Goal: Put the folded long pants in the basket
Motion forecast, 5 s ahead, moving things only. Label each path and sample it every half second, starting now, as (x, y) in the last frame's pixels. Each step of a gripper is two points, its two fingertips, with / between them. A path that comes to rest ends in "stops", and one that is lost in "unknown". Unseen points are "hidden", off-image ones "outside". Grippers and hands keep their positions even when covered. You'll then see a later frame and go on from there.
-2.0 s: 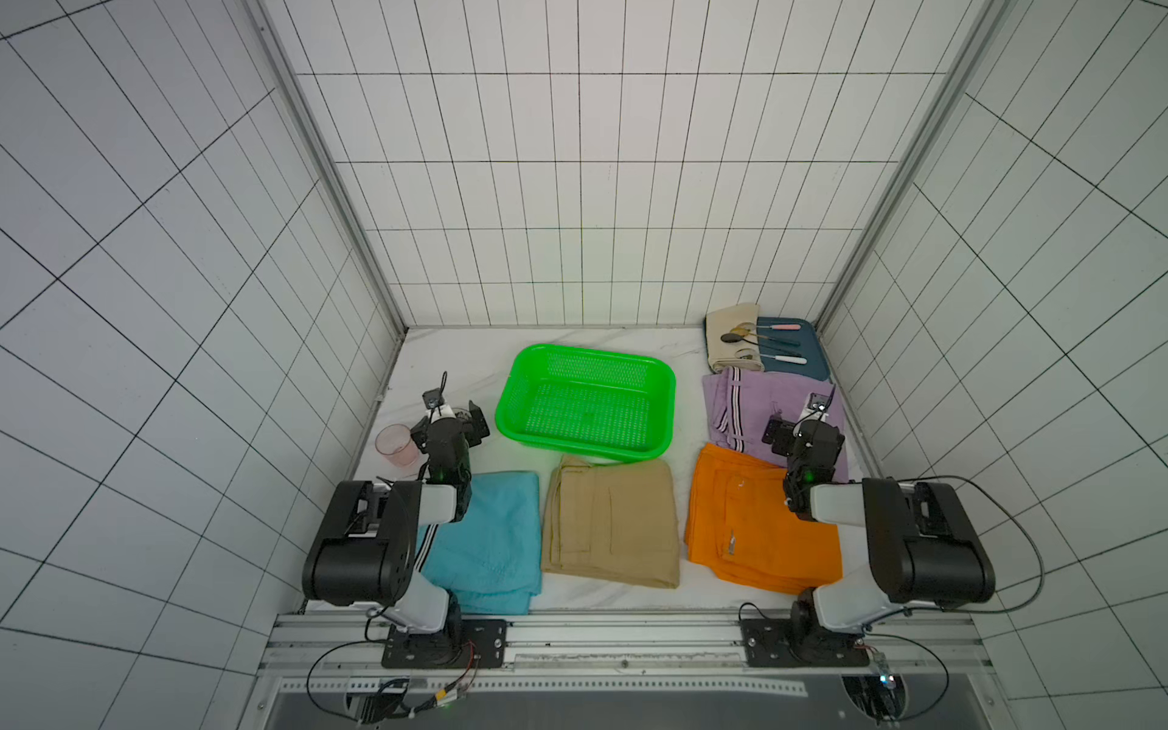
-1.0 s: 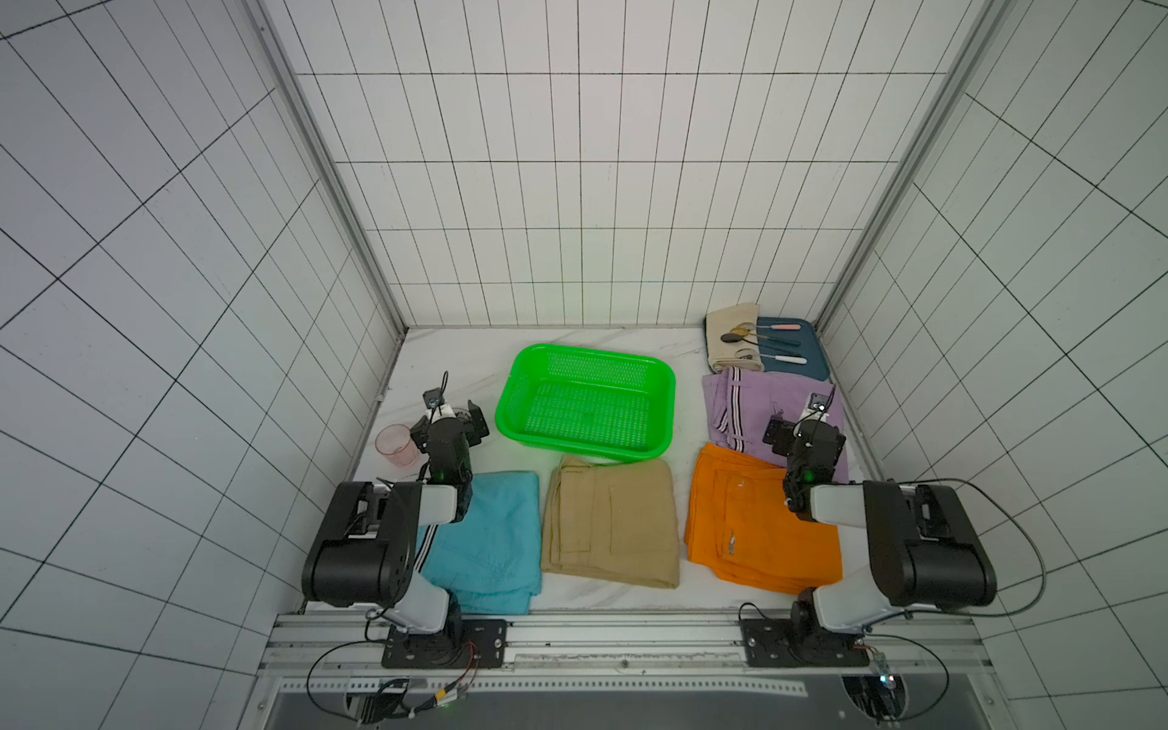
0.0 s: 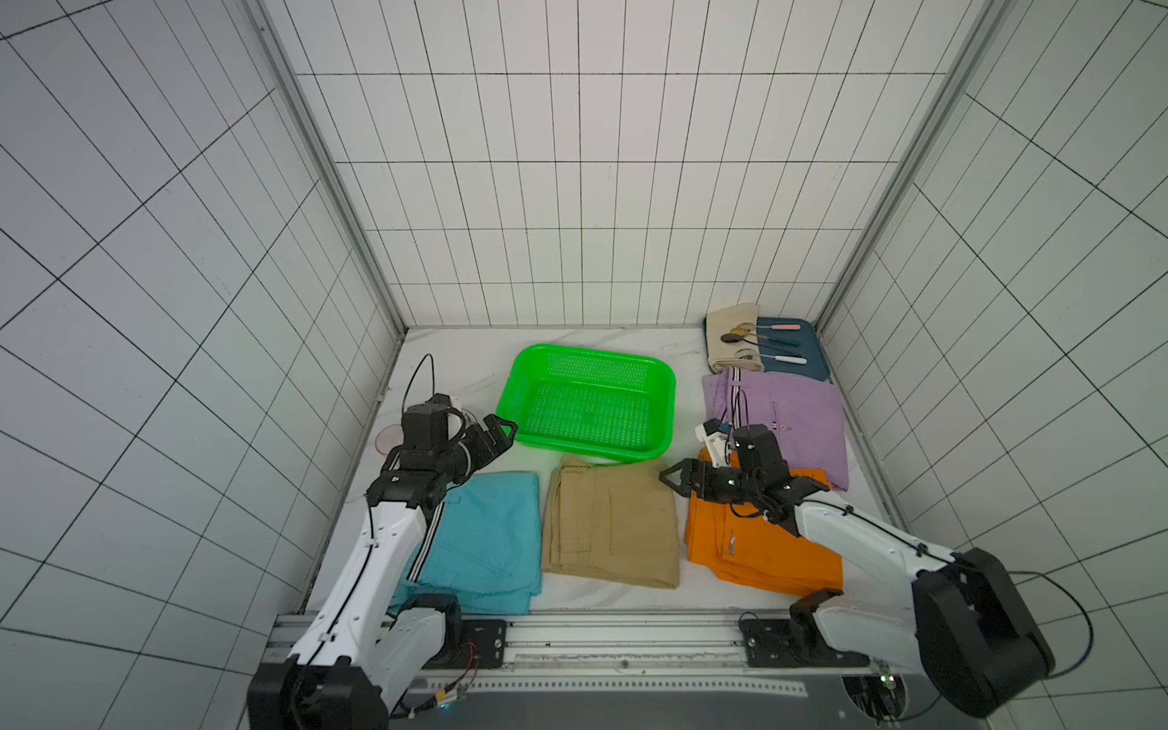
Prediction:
tan folded pants: (611, 522) (611, 522) (624, 518) (630, 516) (628, 515) (628, 511) (619, 469) (602, 397) (600, 395) (591, 396) (591, 400)
robot's left gripper: (484, 450)/(515, 426) (494, 452)/(525, 429) (517, 462)/(549, 442) (550, 496)/(586, 481) (571, 499)/(588, 493) (575, 489)/(577, 489) (567, 454)/(570, 453) (546, 364)/(549, 363) (559, 371)/(560, 370) (546, 381)/(548, 380) (542, 400)/(543, 399)
robot's right gripper: (660, 476)/(683, 482) (650, 496)/(670, 501) (672, 492)/(675, 492) (677, 493)/(681, 494) (674, 493)/(677, 494) (671, 488)/(674, 488) (678, 460)/(681, 459) (655, 368)/(658, 368) (648, 379)/(651, 380) (636, 390)/(639, 391) (636, 389)/(639, 390)

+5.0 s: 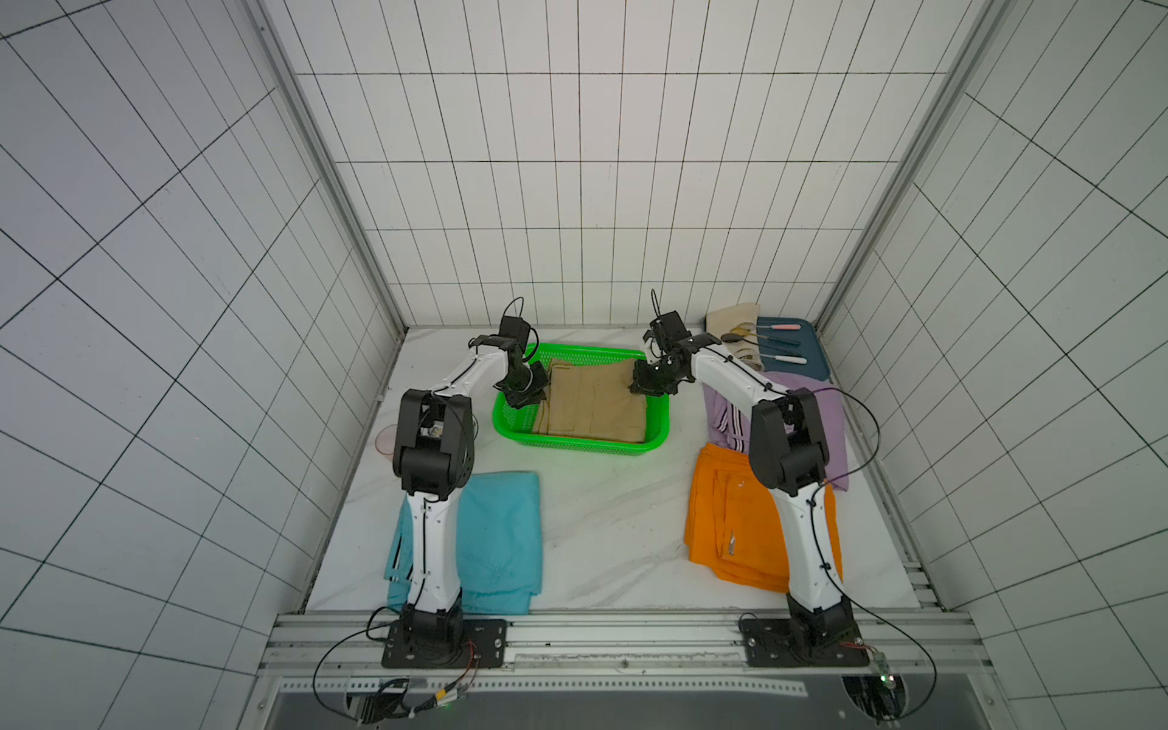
turquoise folded pants: (469, 540) (469, 540) (469, 540) (469, 540) (468, 540) (474, 542) (571, 539) (608, 538) (613, 539) (613, 541) (608, 474)
robot's left gripper: (542, 399)/(544, 398) (519, 393)/(540, 380) (515, 404)/(538, 391) (416, 454)/(448, 419) (397, 456)/(429, 421) (395, 456)/(427, 420) (450, 464)/(481, 433) (506, 539)/(536, 510) (548, 515)/(569, 500) (555, 518)/(557, 517) (534, 448)/(537, 447)
robot's right gripper: (636, 389)/(639, 389) (652, 363)/(674, 366) (621, 380)/(637, 381) (586, 433)/(614, 428) (523, 538)/(550, 531) (514, 531)/(516, 531) (634, 534)/(636, 534) (674, 534)/(676, 534) (670, 540)/(672, 539) (670, 537)/(672, 537) (676, 471)/(678, 470)

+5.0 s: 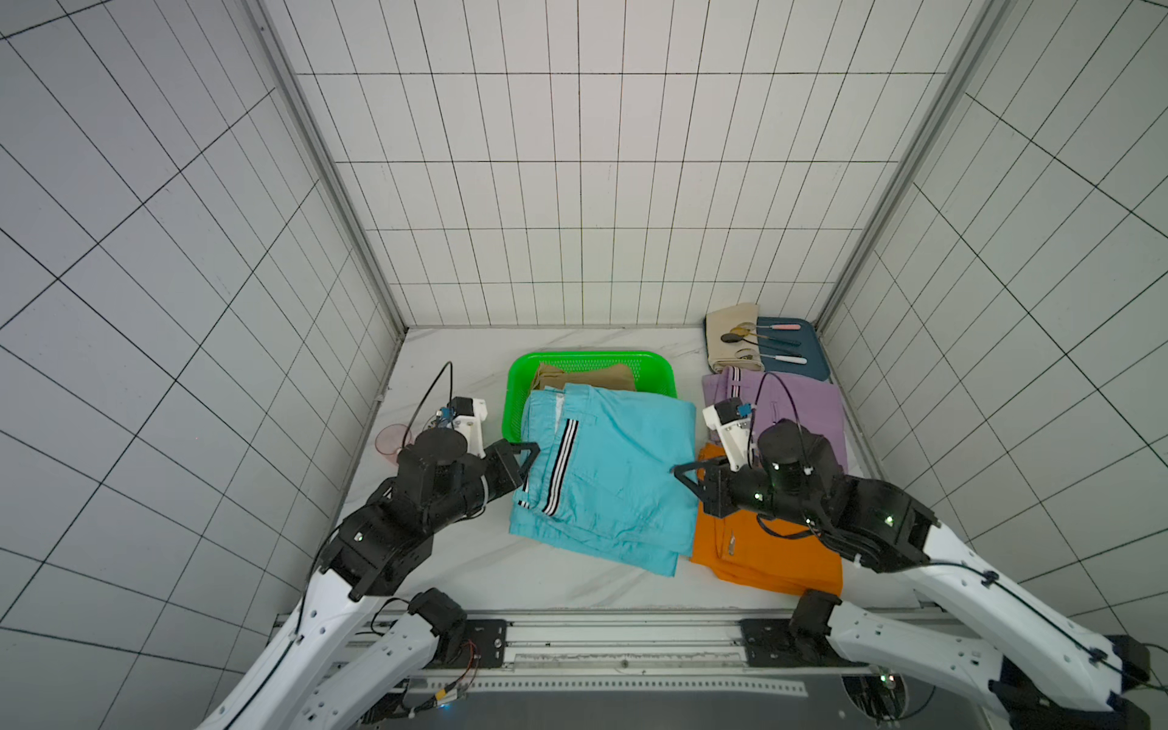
turquoise folded pants: (608, 474) (602, 401) (604, 384) (600, 388) (599, 392) stops
robot's left gripper: (534, 448)/(537, 447) (540, 374)/(542, 372) (547, 371)/(549, 369) (546, 382)/(548, 380) (542, 383)/(544, 380) (542, 407)/(544, 405) (528, 390)/(543, 378) (546, 427)/(547, 426) (536, 419)/(550, 408) (609, 498)/(648, 493) (656, 525)/(698, 523)
robot's right gripper: (676, 471)/(678, 470) (662, 377)/(665, 377) (657, 373)/(659, 374) (648, 384)/(650, 384) (648, 372)/(650, 372) (646, 400)/(648, 401) (656, 379)/(675, 379) (625, 428)/(639, 429) (630, 419)/(652, 420) (709, 390)/(743, 392) (745, 395)/(788, 399)

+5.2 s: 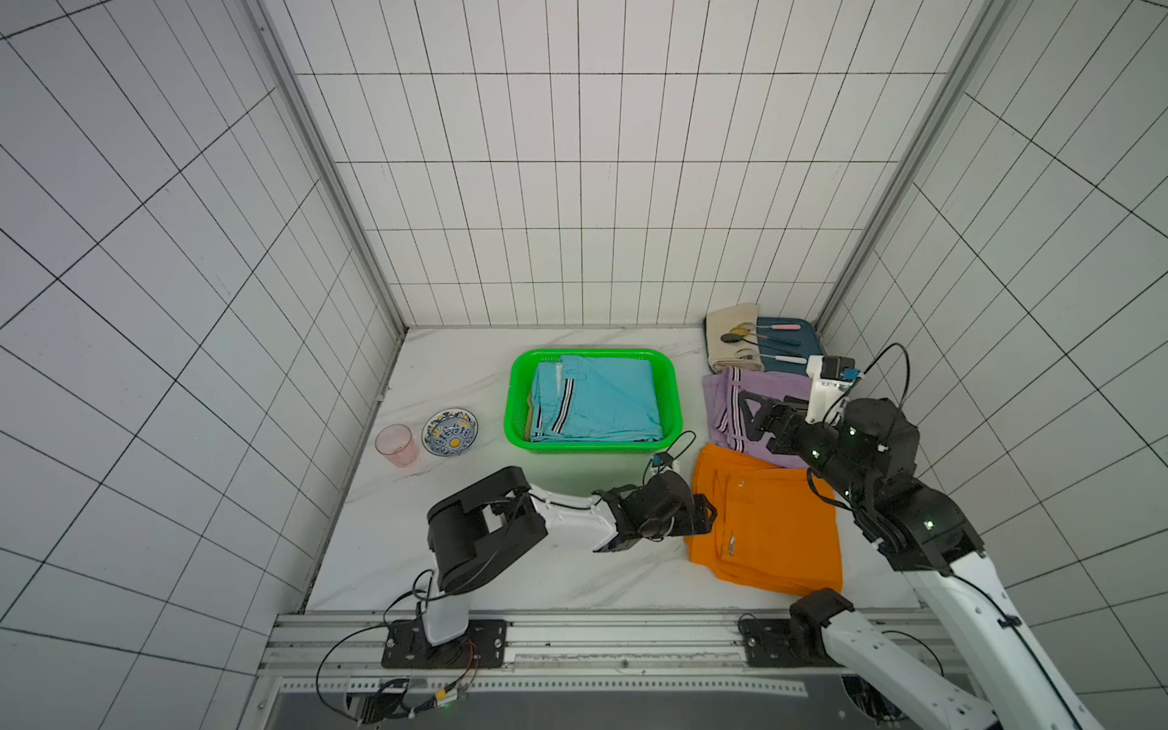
orange folded pants: (763, 522) (763, 522) (660, 519) (589, 517) (584, 518) (580, 520) (584, 473) (591, 409) (588, 381) stops
robot's left gripper: (678, 518)/(715, 514) (700, 510)/(702, 510) (596, 510)/(599, 508) (525, 511)/(529, 509) (523, 517)/(527, 514) (522, 515)/(526, 513) (506, 483)/(510, 480) (526, 382)/(530, 380) (536, 372)/(540, 369) (528, 380)/(531, 377) (522, 376)/(526, 373)
robot's right gripper: (741, 394)/(784, 400) (740, 395)/(783, 400) (717, 413)/(751, 421) (679, 460)/(704, 474) (630, 482)/(646, 492) (633, 495)/(635, 496) (634, 469)/(637, 469) (660, 368)/(663, 368) (641, 357)/(644, 358) stops

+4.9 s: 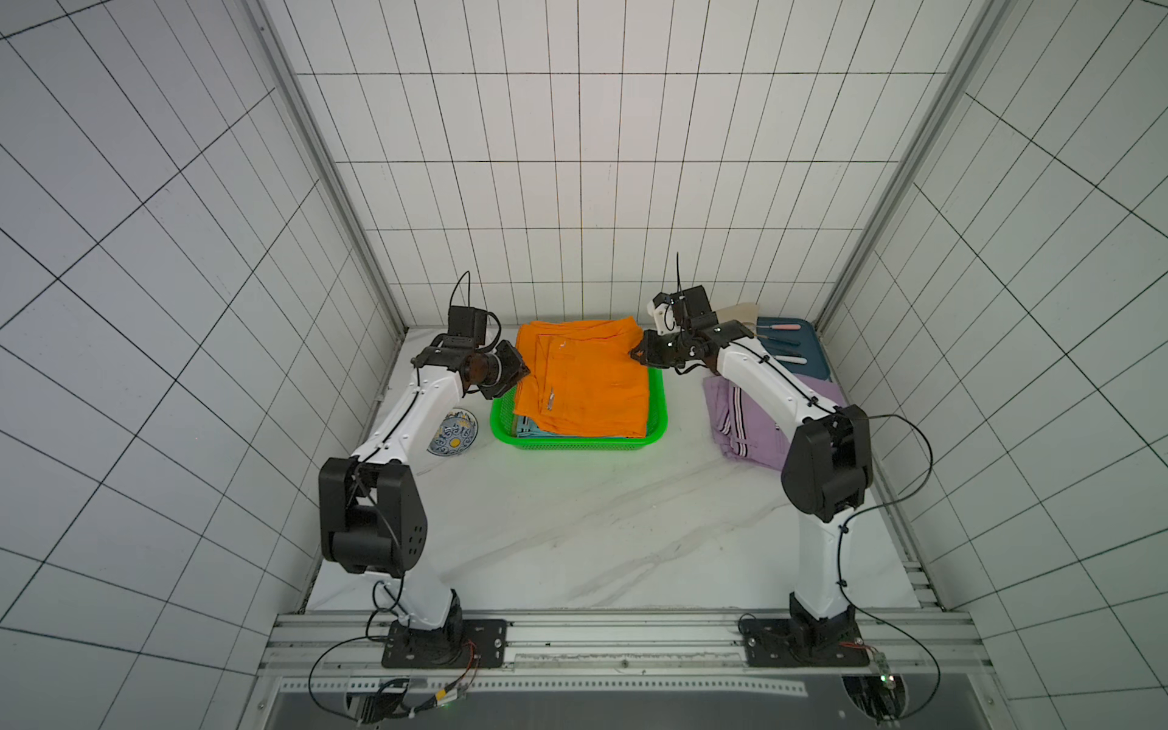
robot's left gripper: (523, 373)/(526, 370) (527, 403)/(530, 399) (500, 381)/(510, 371) (532, 424)/(532, 423) (535, 424)/(535, 423) (527, 359)/(527, 358) (538, 383)/(538, 383) (552, 401)/(580, 386) (646, 524)/(684, 522) (690, 495)/(725, 486) (721, 462)/(756, 452)
robot's right gripper: (636, 354)/(639, 354) (632, 385)/(638, 387) (656, 355)/(674, 357) (612, 412)/(621, 413) (611, 420)/(619, 421) (616, 355)/(630, 355) (624, 371)/(636, 371) (680, 345)/(712, 349) (734, 390)/(776, 393) (748, 389)/(793, 397) (747, 392)/(790, 400)

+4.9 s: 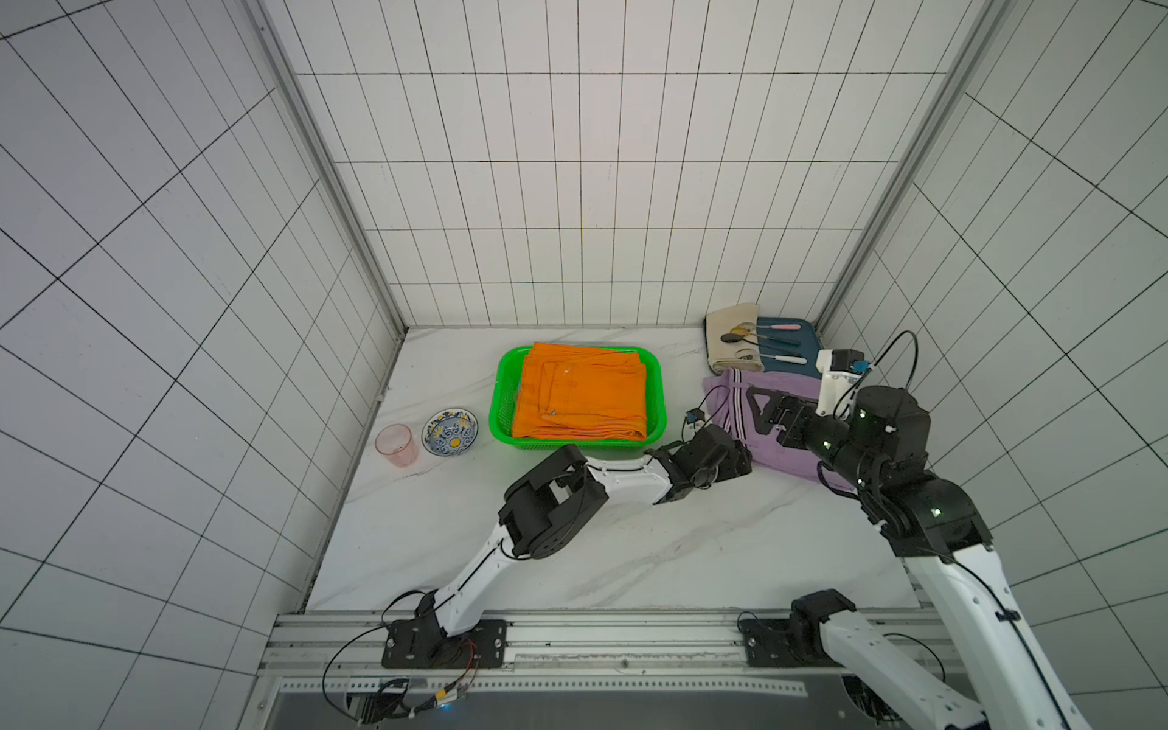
purple folded pants: (777, 423) (777, 423) (748, 458) (700, 507) (641, 535) (606, 527) (606, 527) (610, 527) (613, 526) (615, 522) (608, 529)
robot's left gripper: (716, 466)/(751, 456) (733, 450)/(758, 442) (705, 490)/(708, 489) (657, 555)/(659, 555) (576, 574)/(579, 573) (530, 569)/(563, 553) (492, 546)/(527, 528) (521, 530)/(552, 511) (532, 528)/(558, 507) (564, 512)/(565, 511) (553, 512)/(555, 510)
robot's right gripper: (748, 391)/(792, 400) (743, 393)/(785, 401) (746, 394)/(788, 402) (749, 400)/(794, 415) (721, 436)/(758, 454) (663, 482)/(698, 494) (654, 501)/(670, 507) (668, 502)/(671, 503) (668, 500)/(671, 501) (664, 498)/(667, 499) (652, 497)/(655, 497)

